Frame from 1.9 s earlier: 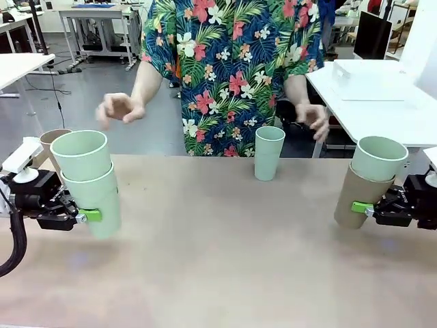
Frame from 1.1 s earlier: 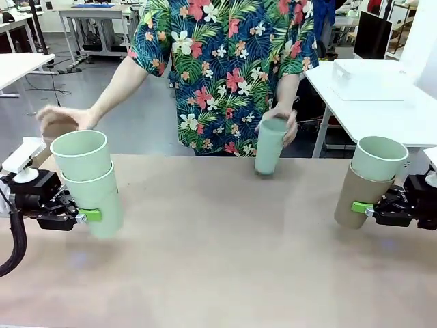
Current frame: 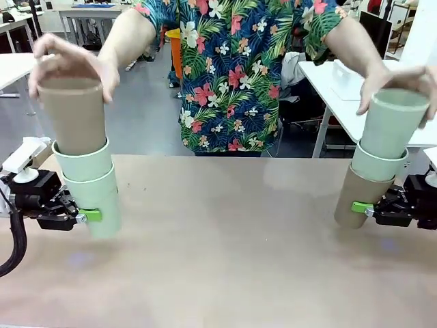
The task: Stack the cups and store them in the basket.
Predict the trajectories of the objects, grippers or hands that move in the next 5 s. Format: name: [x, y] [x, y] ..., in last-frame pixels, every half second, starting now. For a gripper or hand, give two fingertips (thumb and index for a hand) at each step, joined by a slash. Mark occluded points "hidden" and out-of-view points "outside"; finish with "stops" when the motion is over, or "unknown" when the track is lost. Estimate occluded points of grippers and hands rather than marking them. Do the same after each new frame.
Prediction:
brown cup: [77, 125] [85, 152] stops
light green cup: [387, 131] [381, 154] stops
hand on the left: [109, 100]/[36, 55] [119, 115]/[53, 94] [173, 111]/[168, 113] [187, 141]/[183, 144] [188, 146]/[183, 149] [185, 150]/[181, 153] [185, 149]/[181, 151] [187, 147]/[182, 149] [191, 146]/[186, 149] [199, 150]/[195, 154] outside
hand on the right: [360, 113]/[430, 115] [349, 124]/[431, 111] [307, 128]/[312, 135] [263, 144]/[266, 147] [266, 145]/[270, 147] [264, 144]/[267, 146] [261, 146]/[264, 148] [260, 147]/[264, 149] [262, 143]/[265, 145] [264, 127]/[266, 130] [261, 129]/[264, 132]

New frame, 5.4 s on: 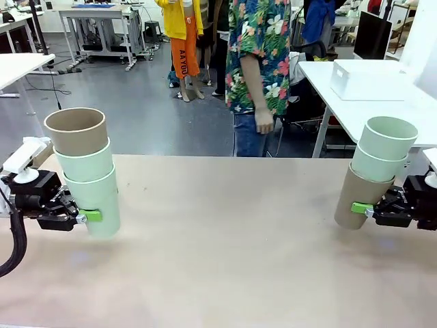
white plastic basket: [371, 79] [371, 79] [371, 79] [371, 79] [365, 68] [359, 62] [349, 65] [332, 75] [304, 89] [260, 109] [238, 139]
hand on the left: outside outside [339, 59]/[341, 74] [338, 58]/[338, 71] outside outside [342, 43]/[336, 47] [315, 64]/[307, 70] [272, 80]/[264, 88] [203, 87]/[200, 99] [169, 112]/[165, 124]
hand on the right: [258, 131]/[263, 133] [309, 109]/[308, 114] [369, 76]/[378, 80] [395, 70]/[413, 69] [394, 64]/[397, 71] [382, 57]/[379, 68] [366, 54]/[365, 63] [355, 53]/[358, 59] [338, 61]/[343, 66] [312, 83]/[318, 90] [305, 113]/[311, 121]

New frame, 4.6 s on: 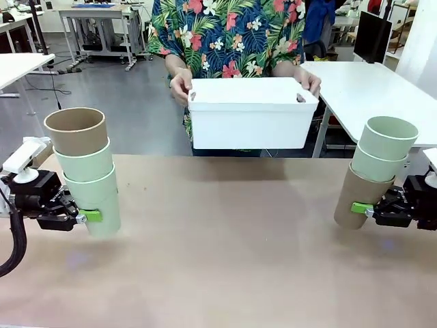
brown cup: [83, 152] [83, 152] [83, 152] [83, 152] [83, 152] [83, 152] [83, 152] [84, 152] [88, 128] [124, 115] [182, 119]
light green cup: [89, 176] [89, 176] [89, 176] [89, 176] [89, 176] [89, 176] [89, 176] [90, 176] [91, 154] [120, 140] [169, 140]
light green cup: [95, 199] [95, 199] [95, 199] [95, 199] [95, 199] [95, 199] [95, 199] [95, 199] [93, 179] [116, 163] [156, 159]
white plastic basket: [251, 113] [235, 146] [231, 168] [232, 172] [234, 172] [235, 173] [235, 176] stops
hand on the left: [190, 89]/[187, 101] [164, 117]/[159, 130] [155, 137]/[149, 148] [154, 140]/[149, 151] [155, 139]/[150, 151] [154, 148]/[150, 159] [153, 163]/[149, 171] [153, 170]/[150, 178] [153, 172]/[149, 179] [153, 170]/[149, 179] [154, 168]/[151, 177]
hand on the right: [307, 87]/[313, 94] [304, 120]/[311, 128] [309, 142]/[316, 150] [311, 147]/[318, 155] [312, 147]/[319, 156] [312, 143]/[318, 152] [310, 136]/[318, 146] stops
robot's left gripper: [102, 217]/[117, 192] [102, 217]/[117, 192] [102, 217]/[117, 192] [102, 217]/[117, 192] [102, 216]/[117, 192] [102, 217]/[117, 192] [102, 217]/[117, 192] [102, 217]/[117, 192] [99, 201]/[113, 179] [118, 163]/[129, 145] [174, 155]/[178, 137]

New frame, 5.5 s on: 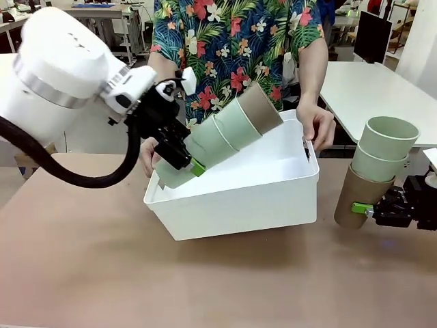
brown cup: [240, 124] [252, 146] [255, 164] [255, 174] [259, 174] [243, 187] [238, 196] stops
light green cup: [218, 140] [229, 156] [234, 172] [234, 180] [238, 180] [223, 193] [218, 200] [217, 198] [216, 196] stops
light green cup: [195, 154] [208, 166] [214, 179] [214, 186] [218, 186] [204, 200] [199, 204] [198, 201] [197, 197] [197, 195] [196, 194]
hand on the left: [155, 166]/[152, 175] [154, 164]/[150, 172] [156, 167]/[152, 176] [157, 166]/[153, 174] [160, 166]/[155, 174] [160, 170]/[156, 178] [158, 169]/[153, 176] [155, 160]/[150, 168] [152, 151]/[147, 160] [151, 146]/[146, 155] [150, 141]/[146, 151]
hand on the right: [309, 138]/[316, 148] [307, 140]/[315, 150] [307, 142]/[315, 151] [307, 140]/[315, 149] [311, 137]/[317, 147] [310, 147]/[316, 156] [305, 143]/[313, 153] [307, 147]/[314, 156] [309, 151]/[315, 159] [309, 155]/[315, 163] [309, 160]/[315, 167]
robot's left gripper: [204, 174]/[205, 156] [216, 185]/[215, 168] [220, 198]/[219, 182] [221, 205]/[219, 188] [225, 205]/[222, 185] [225, 201]/[223, 181] [208, 158]/[209, 139] [97, 120]/[112, 103] [28, 118]/[50, 102] stops

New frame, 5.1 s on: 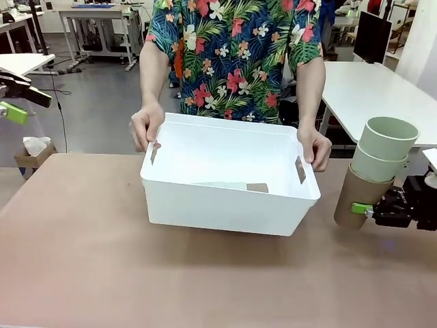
brown cup: [236, 196] [237, 199] [251, 208] [254, 209] [258, 209] [262, 210] [263, 212] [265, 214] [265, 215] stops
light green cup: [380, 154] [380, 154] [380, 154] [373, 148] [337, 117] [301, 86] [257, 96] [235, 121] [229, 139] [225, 151] [224, 156]
light green cup: [215, 195] [217, 194] [232, 200] [235, 201] [239, 202] [243, 203] [244, 205] [246, 207] [246, 209] stops
light green cup: [196, 193] [198, 188] [214, 194] [217, 194] [221, 195] [225, 196] [226, 198] [227, 200] [227, 202] stops
light green cup: [372, 174] [372, 174] [372, 174] [366, 168] [337, 139] [308, 110] [270, 118] [251, 137] [245, 152] [242, 163] [241, 167]
brown cup: [362, 193] [362, 193] [362, 193] [357, 188] [336, 161] [314, 133] [282, 138] [265, 153] [261, 165] [259, 174] [258, 178]
hand on the left: [150, 140]/[146, 150] [152, 125]/[147, 137] [158, 116]/[153, 130] [160, 116]/[155, 130] [164, 118]/[159, 132] [167, 119]/[162, 135] [168, 122]/[164, 136] [169, 124]/[165, 138] stops
hand on the right: [309, 161]/[315, 168] [303, 173]/[309, 179] [301, 181]/[306, 187] [303, 181]/[308, 187] [307, 181]/[311, 188] [310, 182]/[315, 188] [311, 184]/[317, 190] [312, 186]/[318, 192] stops
robot's right gripper: [344, 186]/[349, 206] [344, 186]/[349, 206] [344, 186]/[349, 206] [346, 184]/[350, 203] [354, 140]/[354, 156] [314, 122]/[306, 138] [274, 131]/[263, 152] [260, 149]/[250, 170] [255, 160]/[245, 183] [253, 170]/[245, 192] [252, 171]/[244, 194]

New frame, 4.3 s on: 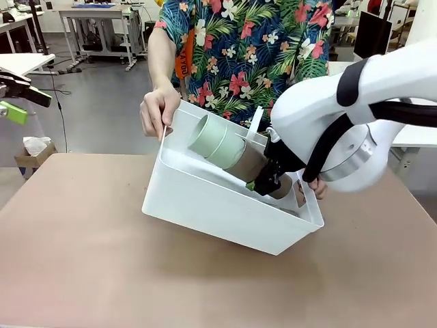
brown cup: [265, 216] [267, 217] [268, 217] [267, 218] [268, 220] [264, 220] [264, 217] [263, 215] [263, 211] [268, 199] [273, 187]
light green cup: [226, 148] [224, 155] [224, 156] [223, 159] [219, 168] [216, 170] [218, 169] [219, 171] [220, 172] [223, 168] [227, 163]
light green cup: [246, 209] [248, 210] [249, 210] [248, 211] [248, 213] [245, 214] [245, 211] [244, 208] [244, 205] [248, 196] [253, 185]
light green cup: [227, 202] [229, 204] [230, 204] [230, 204] [230, 207] [227, 208] [227, 204] [226, 202] [226, 200] [229, 192] [233, 184]
light green cup: [243, 161] [241, 167] [241, 168] [240, 170] [237, 177] [235, 178] [236, 177] [237, 179] [238, 179] [242, 173] [247, 165]
brown cup: [259, 172] [257, 178] [258, 179] [257, 180] [255, 185] [252, 186] [253, 184] [255, 185] [256, 185] [261, 177] [266, 167]
white plastic basket: [230, 178] [231, 180] [231, 180] [231, 180] [232, 181] [229, 182] [229, 180] [228, 178] [227, 176] [228, 170] [230, 165]
hand on the left: [167, 124]/[162, 138] [167, 125]/[163, 139] [166, 125]/[162, 139] [165, 126]/[161, 140] [166, 128]/[162, 142] [163, 130]/[159, 145] [162, 128]/[157, 143] [161, 126]/[156, 141] [159, 126]/[154, 139] [154, 128]/[150, 140] [150, 131]/[146, 143]
hand on the right: [313, 187]/[318, 193] [315, 188]/[319, 195] [315, 188]/[320, 195] [315, 188]/[319, 195] [315, 190]/[319, 196] [311, 190]/[316, 196] [312, 186]/[317, 193] [311, 184]/[316, 190] [311, 179]/[316, 185] [313, 162]/[319, 169] [316, 143]/[323, 152]
robot's right gripper: [254, 166]/[245, 189] [252, 171]/[244, 194] [253, 172]/[245, 194] [253, 173]/[245, 195] [250, 178]/[243, 200] [247, 180]/[241, 203] [250, 172]/[242, 197] [275, 141]/[266, 164] [331, 99]/[321, 120] [382, 114]/[380, 135] [390, 125]/[394, 145]

